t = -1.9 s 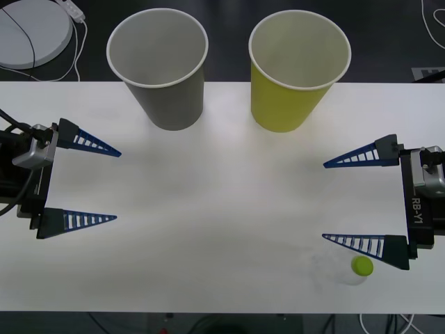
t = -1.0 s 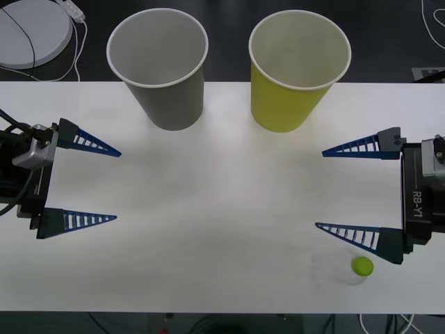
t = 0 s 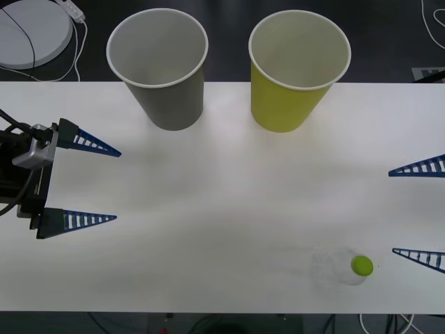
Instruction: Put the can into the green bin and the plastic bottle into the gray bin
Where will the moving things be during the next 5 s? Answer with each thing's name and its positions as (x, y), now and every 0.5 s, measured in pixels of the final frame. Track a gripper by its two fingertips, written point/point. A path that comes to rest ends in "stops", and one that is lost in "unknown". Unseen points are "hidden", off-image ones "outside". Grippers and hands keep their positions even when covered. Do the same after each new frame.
robot's right gripper: (398, 248)/(394, 177) (443, 252)/(441, 183) outside outside outside (428, 295)/(433, 237) (395, 300)/(398, 243) (378, 294)/(381, 237) (360, 290)/(362, 234) (346, 296)/(347, 239) (339, 298)/(339, 240)

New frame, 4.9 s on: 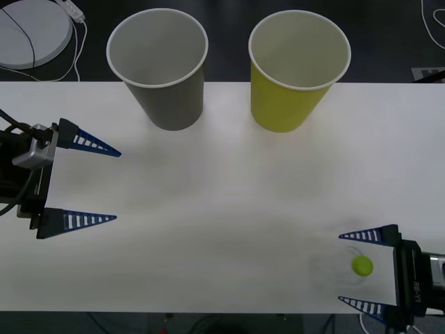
clear plastic bottle with green cap: (342, 267) (342, 267) (342, 266) (341, 266) (343, 262) (359, 252) (374, 242) (378, 226) (384, 207) (391, 184) (392, 165)
robot's right gripper: (340, 298)/(340, 240) (332, 293)/(333, 237) (331, 280)/(331, 253) (331, 270)/(331, 262) (334, 264)/(335, 256) (350, 256)/(350, 247) (365, 239)/(366, 231) (368, 223)/(369, 215) (368, 199)/(370, 191) (377, 175)/(378, 166) (376, 153)/(377, 146)

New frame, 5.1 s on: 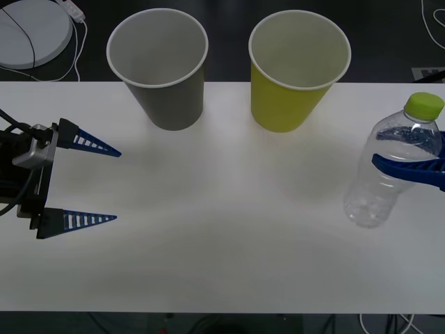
clear plastic bottle with green cap: (391, 161) (381, 134) (363, 108) (342, 81) (326, 49) (306, 19) (286, 7) (255, 6) (225, 6) (197, 6) (174, 5)
robot's right gripper: (375, 148)/(377, 140) (359, 121)/(362, 113) (338, 97)/(341, 89) (317, 71)/(320, 64) (301, 39)/(304, 33) (287, 3)/outside outside outside outside outside outside

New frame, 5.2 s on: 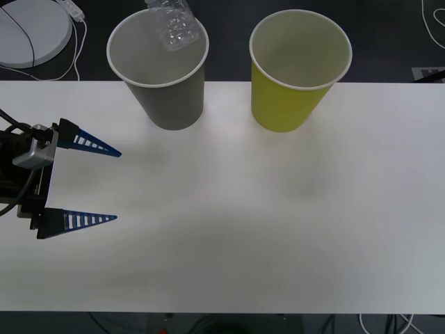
clear plastic bottle with green cap: (165, 4) (152, 4) (146, 5) (140, 6) (138, 6) (137, 18) (172, 75) (177, 82) (178, 80) (177, 83) (176, 84)
robot's right gripper: outside outside outside outside outside outside (90, 0)/outside (92, 0)/outside (98, 5)/outside (111, 13)/outside (132, 34)/outside

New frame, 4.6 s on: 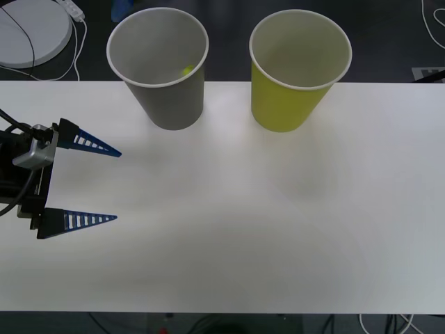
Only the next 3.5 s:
robot's right gripper: (114, 16)/outside (138, 39)/(169, 2) (162, 65)/(187, 21) (195, 98)/(213, 47) (224, 133)/(239, 75) (245, 164)/(258, 105) (263, 187)/(271, 125) (277, 204)/(282, 141)

